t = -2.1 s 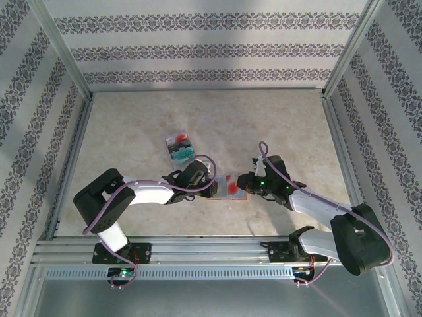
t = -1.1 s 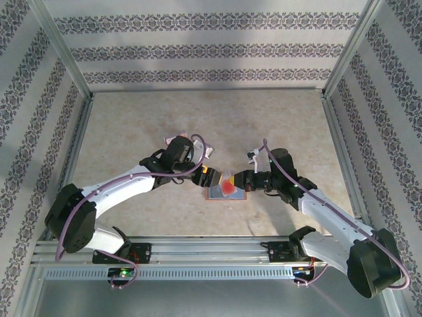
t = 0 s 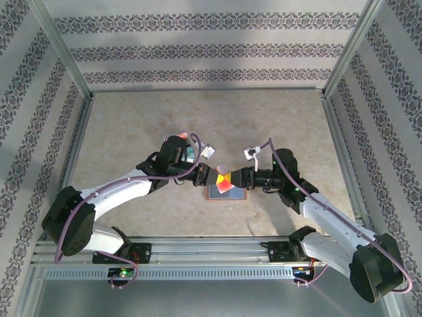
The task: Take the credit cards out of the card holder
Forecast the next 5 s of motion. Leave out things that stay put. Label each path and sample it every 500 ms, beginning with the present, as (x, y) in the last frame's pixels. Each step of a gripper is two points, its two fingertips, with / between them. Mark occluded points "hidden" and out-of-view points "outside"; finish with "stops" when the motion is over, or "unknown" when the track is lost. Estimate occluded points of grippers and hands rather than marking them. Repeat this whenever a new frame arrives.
red and white card: (224, 179) (220, 167) (219, 160) (219, 157) (219, 159) (217, 167) (213, 175) (210, 178) (208, 179) (206, 179) (191, 148)
robot's left gripper: (223, 179)/(223, 179) (218, 166)/(218, 166) (218, 157)/(218, 158) (218, 156)/(218, 156) (207, 149)/(218, 156) (200, 143)/(214, 161) (207, 154)/(212, 172) (210, 163)/(211, 176) (210, 174)/(210, 176) (208, 176)/(208, 176) (191, 152)/(191, 152)
robot's right gripper: (225, 177)/(227, 176) (228, 172)/(232, 171) (221, 169)/(224, 167) (222, 163)/(222, 163) (223, 166)/(223, 166) (220, 174)/(220, 174) (217, 180)/(217, 180) (216, 182)/(216, 182) (215, 184)/(215, 184) (213, 185)/(218, 178) (220, 173)/(233, 166)

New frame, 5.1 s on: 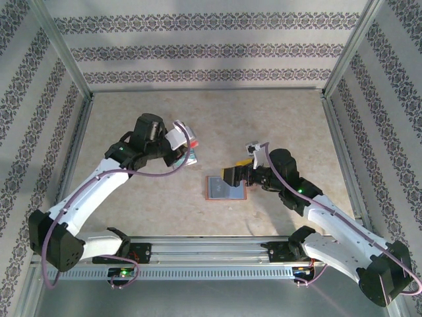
red and white card: (188, 141) (180, 136) (178, 136) stops
robot's left gripper: (188, 145)/(188, 146) (184, 135)/(185, 135) (179, 136)/(179, 136) (178, 133)/(178, 133) (178, 137)/(178, 137) (177, 136)/(179, 142) (172, 121)/(181, 136) (153, 130)/(173, 139) (143, 144)/(164, 145) (136, 150)/(158, 148) (137, 150)/(159, 147)
robot's right gripper: (221, 170)/(236, 165) (225, 168)/(242, 167) (227, 167)/(244, 166) (228, 167)/(246, 166) (229, 166)/(246, 166) (229, 167)/(246, 167) (225, 174)/(243, 173) (217, 181)/(235, 178) (210, 186)/(227, 182) (211, 189)/(224, 186) (212, 192)/(226, 189)

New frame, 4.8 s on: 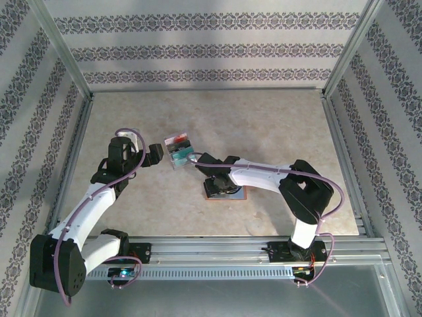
robot's left gripper: (137, 150)/(159, 147) (137, 150)/(159, 147) (137, 150)/(159, 147) (136, 150)/(158, 147) (136, 149)/(158, 146) (162, 159)/(184, 164) (191, 181)/(206, 186) (203, 183)/(210, 185) (207, 186)/(212, 187) stops
robot's right gripper: (212, 191)/(226, 188) (214, 191)/(223, 189) (217, 188)/(226, 186) (226, 186)/(234, 184) (239, 188)/(248, 186) (246, 186)/(253, 186) (243, 182)/(251, 183) (226, 180)/(232, 181) (223, 184)/(229, 185) (222, 185)/(227, 186) (221, 184)/(225, 186)

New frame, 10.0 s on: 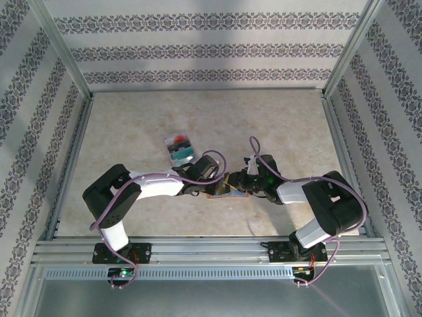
black VIP card: (222, 184) (224, 184) (231, 185) (236, 182) (230, 179) (222, 182) (221, 183) (220, 182) (220, 172) (219, 163) (218, 153)
robot's left gripper: (215, 185)/(216, 186) (213, 186)/(216, 187) (210, 182)/(218, 185) (205, 170)/(218, 174) (208, 164)/(219, 170) (214, 169)/(221, 176) (215, 175)/(218, 177) (216, 176)/(216, 176) (211, 159)/(211, 159) (210, 151)/(210, 151) (210, 151)/(210, 151)
robot's right gripper: (225, 181)/(226, 182) (227, 181)/(228, 182) (233, 182)/(233, 182) (238, 179)/(239, 179) (232, 177)/(232, 177) (224, 180)/(224, 180) (222, 181)/(222, 180) (222, 176)/(227, 172) (227, 171)/(234, 168) (226, 165)/(229, 162) (218, 161)/(219, 159)

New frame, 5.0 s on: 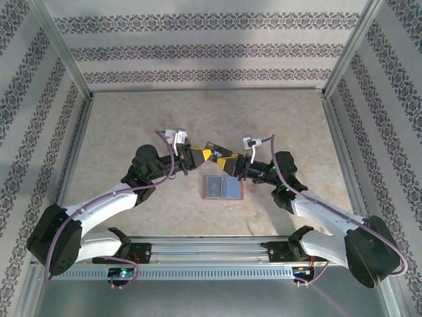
black VIP card: (218, 153) (216, 156) (212, 163) (208, 171) (206, 174) (203, 170) (191, 156) (183, 148) (181, 146) stops
robot's left gripper: (210, 151)/(210, 151) (204, 149)/(207, 151) (200, 135)/(206, 145) (207, 157)/(209, 166) (206, 167)/(207, 173) (207, 170)/(207, 171) (191, 152)/(191, 152) (182, 144)/(182, 145) (179, 143)/(179, 143) stops
robot's right gripper: (218, 161)/(219, 159) (215, 162)/(215, 161) (212, 170)/(212, 170) (209, 178)/(209, 178) (207, 180)/(207, 180) (208, 181)/(212, 175) (213, 177)/(223, 169) (225, 168)/(238, 163) (232, 167)/(247, 167) stops

